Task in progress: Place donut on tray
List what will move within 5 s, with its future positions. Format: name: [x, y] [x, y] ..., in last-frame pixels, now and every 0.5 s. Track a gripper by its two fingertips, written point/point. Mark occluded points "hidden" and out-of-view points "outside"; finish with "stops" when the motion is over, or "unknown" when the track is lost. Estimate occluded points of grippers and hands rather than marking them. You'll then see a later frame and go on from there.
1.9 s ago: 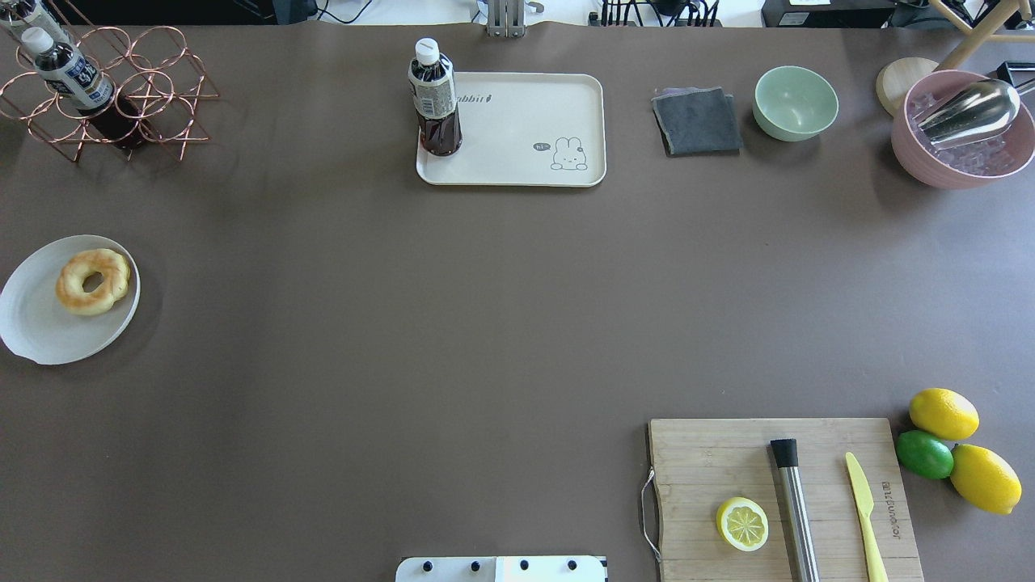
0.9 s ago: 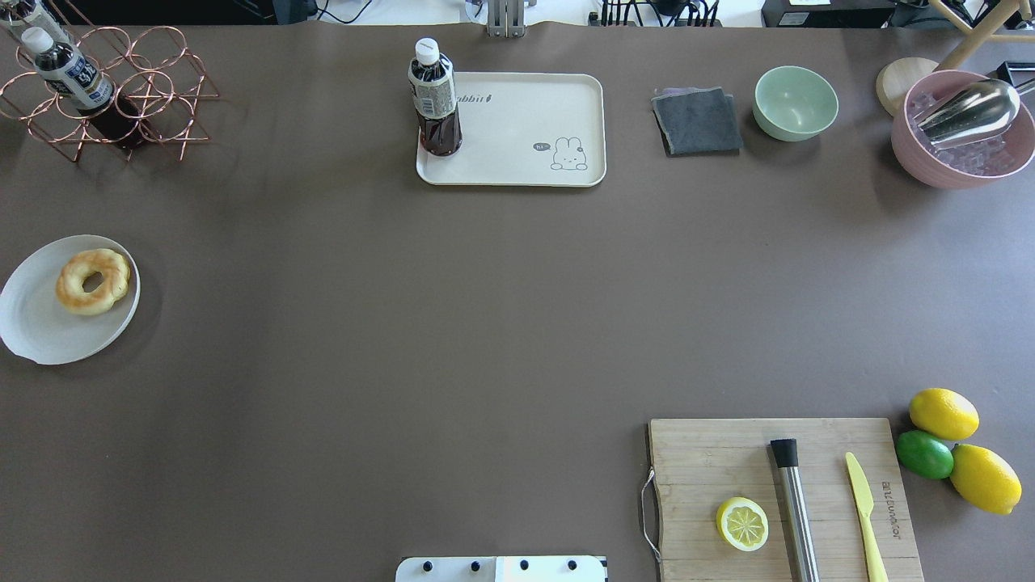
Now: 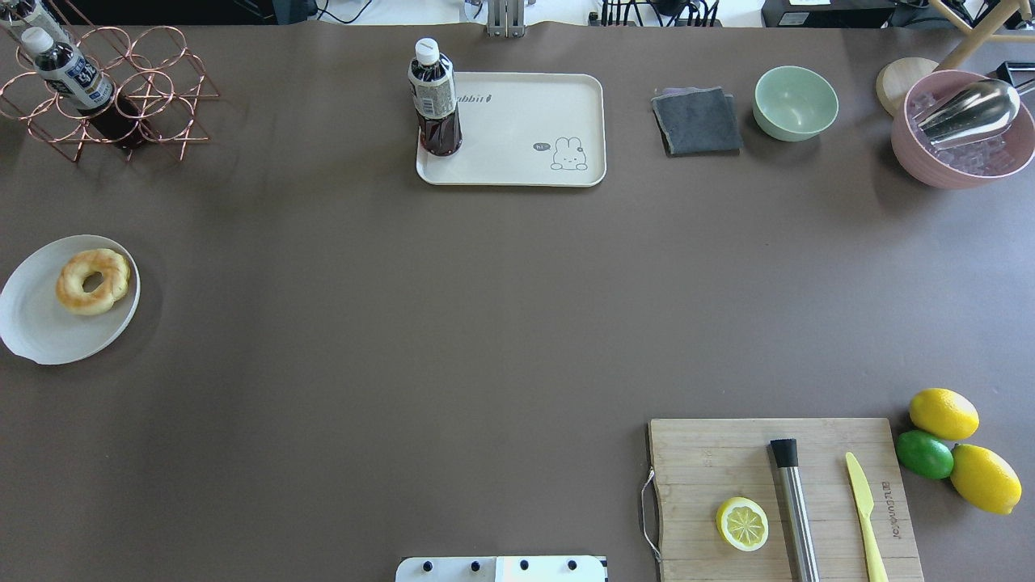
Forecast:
white plate: [68, 299] [68, 299] [68, 299] [68, 299] [68, 299] [74, 301] [98, 288] [145, 254] [224, 235] [398, 247] [538, 281]
golden donut: [94, 281] [94, 281] [94, 281] [94, 281] [94, 281] [100, 284] [122, 271] [166, 235] [243, 216] [407, 225] [541, 257]
robot's left gripper: outside outside outside outside/[36, 275] [17, 282]/[36, 285] [29, 286]/[38, 288] [50, 275]/[52, 275] [87, 245]/[89, 245] [155, 231]/[157, 230] [322, 243]/[324, 242] [466, 299]/[468, 299]
robot's right gripper: outside outside outside outside outside outside outside outside outside [1022, 195]/outside [896, 199]/[955, 215]

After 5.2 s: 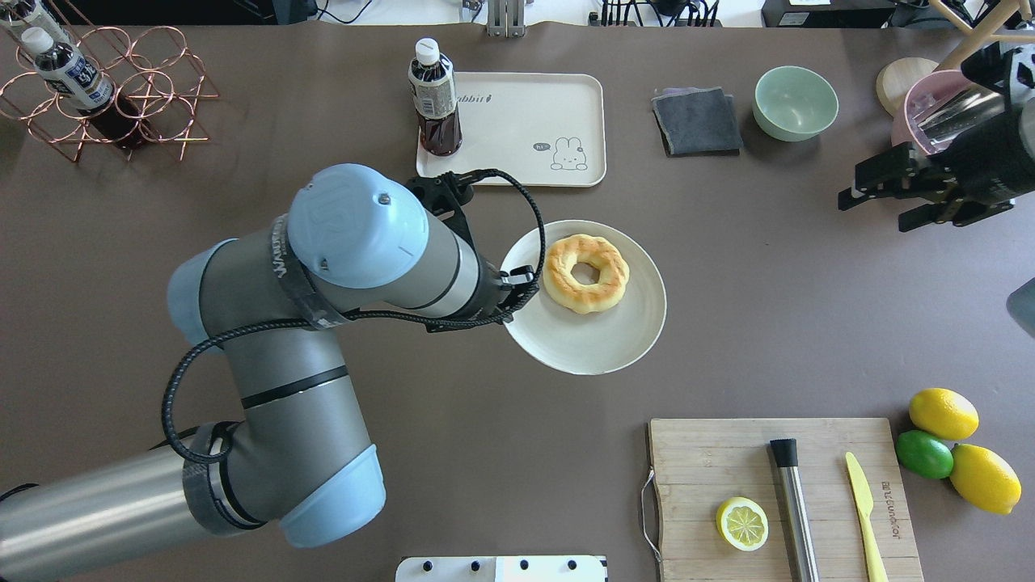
white plate: [584, 297] [626, 308] [643, 312] [644, 311] [644, 310] [645, 309] [649, 295] [638, 252] [594, 164] [552, 95] [529, 103]
golden donut: [585, 273] [627, 283] [643, 286] [644, 285] [645, 286] [646, 286] [653, 275] [647, 236] [607, 154] [571, 90] [548, 98]
robot's left gripper: [507, 312]/[509, 312] [557, 327]/[559, 327] [567, 331]/[569, 330] [567, 330]/[570, 329] [567, 329]/[570, 329] [566, 330]/[570, 329] [511, 314]/[570, 302] [368, 275]/[439, 265] [276, 251]/[343, 249] [169, 215]/[230, 221] [154, 210]/[214, 216]
robot's right gripper: [843, 203]/[902, 223] [755, 241]/[804, 260] [723, 276]/[762, 290] [708, 303]/[740, 313] [713, 312]/[727, 316] [720, 314]/[722, 315] [724, 316]/[726, 316] [725, 278]/[727, 279] [664, 177]/[665, 178] [599, 130]/[600, 132] [570, 145]/[572, 148]

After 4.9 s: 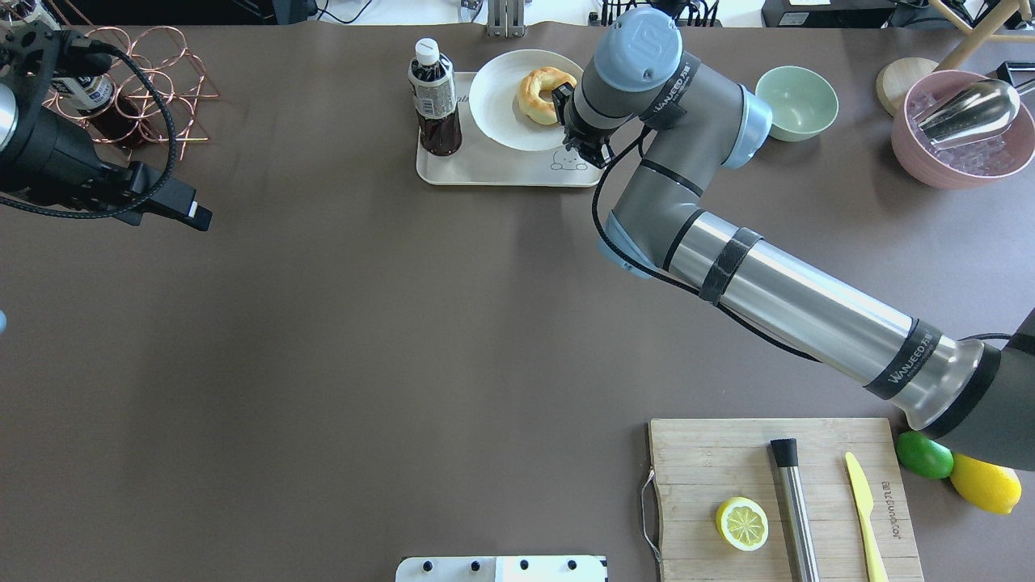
white plate: [529, 100] [529, 120] stops
golden donut: [548, 95] [544, 118] stops
robot's left gripper: [154, 210]/[215, 216] [153, 210]/[214, 216] [110, 208]/[170, 219] outside/[21, 187] outside outside outside outside stops
robot's right gripper: [573, 143]/[574, 145] [555, 149]/[568, 165] [597, 130]/[638, 166] [740, 141]/[800, 162] [995, 178]/outside outside outside outside stops

